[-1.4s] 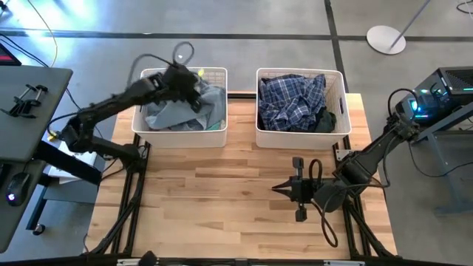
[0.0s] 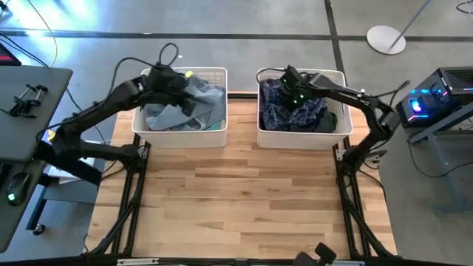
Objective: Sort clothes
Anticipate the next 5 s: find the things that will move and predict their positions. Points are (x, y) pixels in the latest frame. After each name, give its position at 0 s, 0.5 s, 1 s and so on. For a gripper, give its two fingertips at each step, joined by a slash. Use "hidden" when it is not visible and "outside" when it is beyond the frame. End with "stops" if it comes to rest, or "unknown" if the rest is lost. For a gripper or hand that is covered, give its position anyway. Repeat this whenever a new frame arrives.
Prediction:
robot's left gripper: (193, 97)/(195, 99) (189, 97)/(190, 100) (191, 101)/(193, 105) (188, 103)/(190, 106) (187, 104)/(189, 107) (186, 105)/(188, 109) (185, 104)/(187, 107) (185, 104)/(187, 107) (185, 105)/(187, 108) (189, 122)/(190, 126) (182, 140)/(181, 144)
robot's right gripper: (287, 109)/(287, 109) (316, 85)/(316, 85) (320, 134)/(320, 134) (306, 160)/(306, 160) (294, 174)/(294, 174) (301, 154)/(301, 154) (307, 153)/(307, 153) (303, 157)/(303, 157) (297, 152)/(297, 152) (297, 159)/(297, 159) (297, 159)/(297, 159)

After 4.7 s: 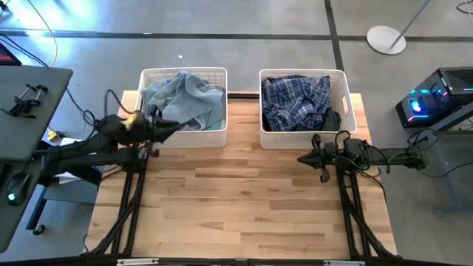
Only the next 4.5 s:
robot's left gripper: (181, 123)/(181, 127) (184, 150)/(183, 154) (183, 153)/(182, 156) (186, 154)/(185, 158) stops

